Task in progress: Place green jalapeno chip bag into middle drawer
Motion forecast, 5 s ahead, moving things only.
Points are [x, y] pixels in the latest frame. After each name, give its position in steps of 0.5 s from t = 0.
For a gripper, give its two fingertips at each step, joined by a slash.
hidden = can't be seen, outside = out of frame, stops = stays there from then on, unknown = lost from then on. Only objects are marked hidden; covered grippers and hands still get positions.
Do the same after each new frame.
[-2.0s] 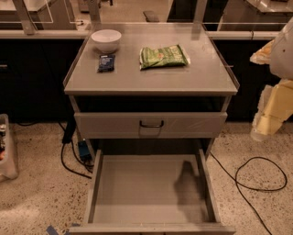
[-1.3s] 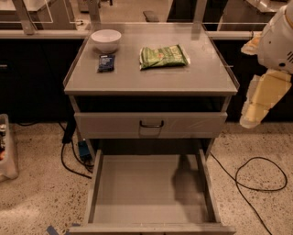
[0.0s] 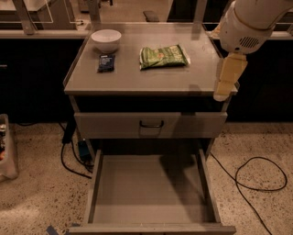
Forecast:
robot gripper with yellow fingers: [219, 98]/[211, 36] [212, 87]/[200, 24] [201, 77]/[187, 18] [189, 69]/[174, 14] [177, 60]/[160, 10] [176, 60]/[158, 10] [171, 61]/[154, 11] [167, 65]/[150, 19] [166, 71]/[147, 29] [164, 75]/[145, 35] [165, 75]/[144, 36]

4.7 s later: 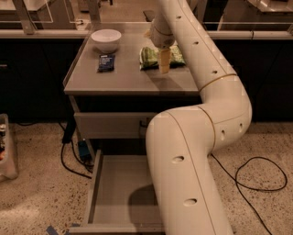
robot gripper with yellow fingers: [164, 75]/[145, 35] [165, 75]/[144, 37] [167, 77]/[145, 39] [168, 74]/[147, 34] [170, 61]/[147, 18] [171, 60]/[149, 14] [169, 63]/[148, 17] [166, 68]/[146, 24] [161, 74]/[140, 33] [158, 77]/[137, 38] [157, 81]/[135, 43]

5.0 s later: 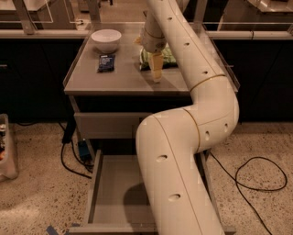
green jalapeno chip bag: [164, 57] [164, 57] [164, 56] [164, 56] [163, 55] [158, 50] [153, 44] [148, 35] [147, 33] [144, 34] [142, 31]
robot gripper with yellow fingers: [157, 81]/[135, 43] [155, 80]/[138, 52] [152, 76]/[140, 56] [148, 69]/[141, 58] [144, 63]/[142, 59] [144, 44]/[142, 41] [145, 25]/[142, 22] outside outside outside outside

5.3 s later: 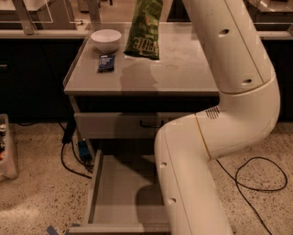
green jalapeno chip bag: [144, 30] [144, 25] [143, 21] [137, 25] [138, 25] [137, 25] [138, 25] [125, 10] [121, 4] [109, 5] [108, 15]

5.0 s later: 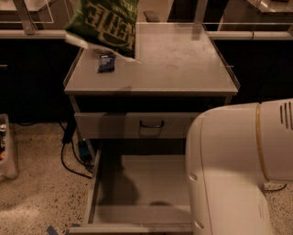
green jalapeno chip bag: [108, 15] [124, 62] [140, 108] [144, 108] [145, 123] [152, 148] [163, 174] [160, 178] [158, 188] [156, 201] [152, 207]
robot gripper with yellow fingers: outside outside [144, 63]/[139, 58] [144, 63]/[139, 58] [148, 81]/[143, 77] [154, 111]/[151, 107] [163, 145]/[160, 140] [160, 149]/[157, 146] [158, 162]/[155, 159] [155, 177]/[153, 173] [150, 186]/[148, 182]

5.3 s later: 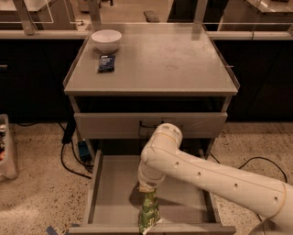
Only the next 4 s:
green jalapeno chip bag: [149, 212] [148, 203] [152, 202] [152, 203] [152, 204] [151, 200] [145, 194] [141, 192] [141, 192]
robot gripper with yellow fingers: [146, 192]/[145, 189] [148, 185]/[146, 182] [151, 185]/[149, 183] [153, 190]/[151, 187] [153, 191]/[152, 188] [153, 196]/[152, 183] [152, 206]/[151, 174] [156, 208]/[156, 167] [170, 201]/[170, 158]

